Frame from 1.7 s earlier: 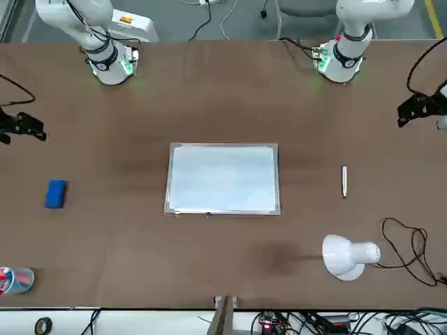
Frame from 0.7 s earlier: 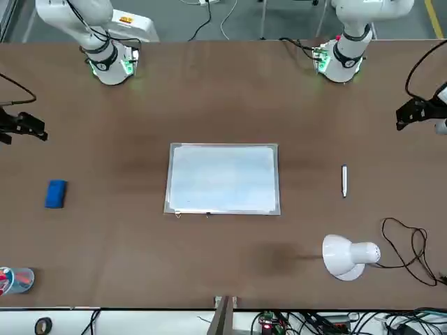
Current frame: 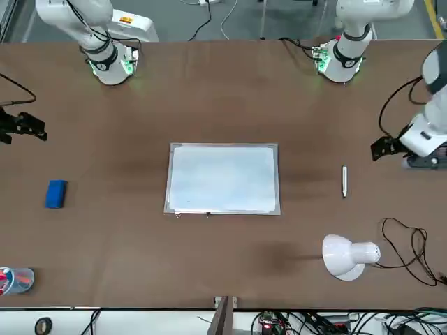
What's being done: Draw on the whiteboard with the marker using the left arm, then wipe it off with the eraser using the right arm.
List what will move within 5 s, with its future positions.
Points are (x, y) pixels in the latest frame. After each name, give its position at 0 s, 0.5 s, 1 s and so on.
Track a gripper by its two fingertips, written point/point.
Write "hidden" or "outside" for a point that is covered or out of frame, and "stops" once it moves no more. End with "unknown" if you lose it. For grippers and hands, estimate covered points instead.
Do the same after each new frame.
white marker: (344, 181) (344, 181) (344, 181) (344, 181) (344, 181) (344, 181) (344, 181) (344, 181) (346, 181) (329, 180) (296, 174)
right gripper: (374, 161)/(372, 151) (361, 167)/(360, 158) (349, 173)/(348, 165) (339, 178)/(337, 171) (335, 180)/(334, 173) (336, 181)/(335, 173) (338, 180)/(337, 172) (340, 179)/(338, 172) (342, 179)/(339, 172) (325, 180)/(324, 173) (294, 177)/(292, 171)

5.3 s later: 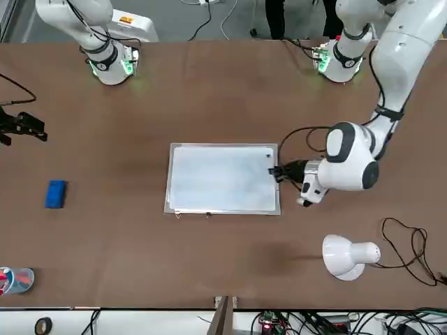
white marker: (274, 172) (243, 170) (228, 171) (217, 173) (209, 174) (204, 171) (200, 168) stops
right gripper: (272, 175)/(269, 170) (242, 173)/(239, 168) (227, 174)/(225, 169) (216, 176)/(214, 171) (207, 177)/(206, 171) (202, 174)/(200, 168) (198, 171)/(198, 165) stops

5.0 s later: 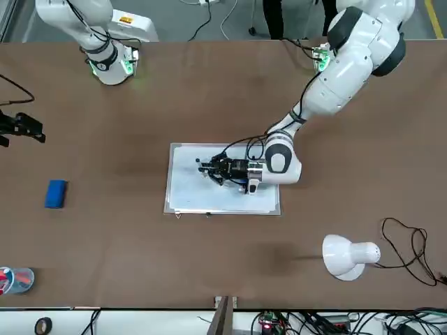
white marker: (201, 168) (204, 172) (207, 175) (210, 173) (213, 173) (216, 177) (220, 182) (239, 185) (272, 180) (308, 179) (335, 180)
left gripper: (45, 142)/(43, 133) (45, 142)/(43, 133) (45, 142)/(43, 133) (45, 142)/(43, 133) (45, 142)/(43, 133) (45, 142)/(43, 133) (45, 142)/(43, 133) (41, 142)/(39, 133) (22, 142)/(18, 133) (6, 153)/(1, 144) (13, 174)/(10, 167)
right gripper: (199, 171)/(198, 165) (202, 174)/(201, 169) (205, 177)/(204, 172) (209, 175)/(207, 170) (211, 175)/(210, 170) (214, 179)/(213, 175) (218, 185)/(216, 180) (238, 188)/(235, 183) (270, 184)/(267, 178) (299, 181)/(297, 174) (326, 179)/(325, 173)

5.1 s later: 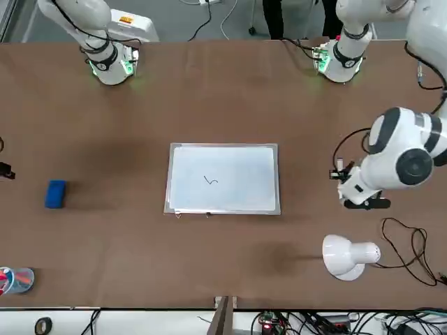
left gripper: (15, 179)/(11, 172) (26, 189)/(23, 182) (40, 195)/(38, 188) (47, 195)/(46, 188) (52, 194)/(52, 187) (57, 193)/(57, 186) (59, 192)/(59, 185) (61, 191)/(61, 184) stops
right gripper: (331, 179)/(330, 172) (334, 178)/(333, 172) (336, 177)/(334, 172) (336, 178)/(335, 172) (336, 180)/(335, 173) (336, 181)/(335, 174) (344, 186)/(343, 179) (353, 191)/(351, 184) (371, 167)/(369, 158) (388, 143)/(386, 133) (391, 132)/(390, 121)

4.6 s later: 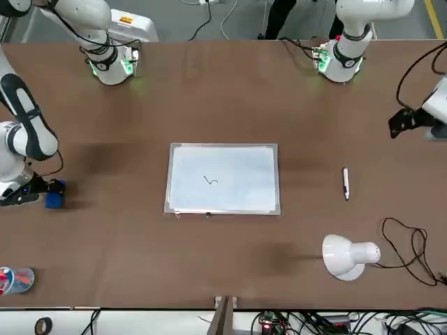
blue eraser: (56, 194) (56, 194) (56, 194) (56, 194) (55, 194) (54, 195) (58, 196) (74, 196) (94, 196) (130, 192) (166, 183)
left gripper: (64, 191)/(64, 186) (64, 193)/(64, 186) (64, 195)/(64, 186) (63, 196)/(64, 186) (63, 196)/(63, 186) (62, 196)/(62, 186) (65, 198)/(66, 188) (81, 200)/(81, 190) (102, 202)/(103, 192) (138, 197)/(139, 188) (174, 187)/(176, 178)
right gripper: (392, 138)/(390, 128) (391, 130)/(389, 120) (391, 122)/(389, 112) (390, 117)/(389, 107) (389, 117)/(388, 107) (388, 117)/(387, 107) (388, 117)/(387, 107) stops

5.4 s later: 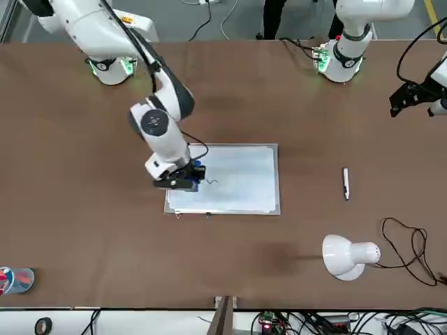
blue eraser: (193, 177) (192, 179) (191, 179) (197, 177) (201, 176) (207, 175) (217, 174) (226, 172) (229, 172) (221, 172) (205, 174)
left gripper: (202, 179)/(204, 170) (200, 182)/(203, 173) (199, 181)/(202, 173) (204, 179)/(207, 170) (207, 178)/(211, 169) (213, 177)/(217, 168) (223, 176)/(226, 167) (233, 175)/(236, 166) (235, 174)/(239, 165) (227, 175)/(231, 167) (212, 177)/(216, 168)

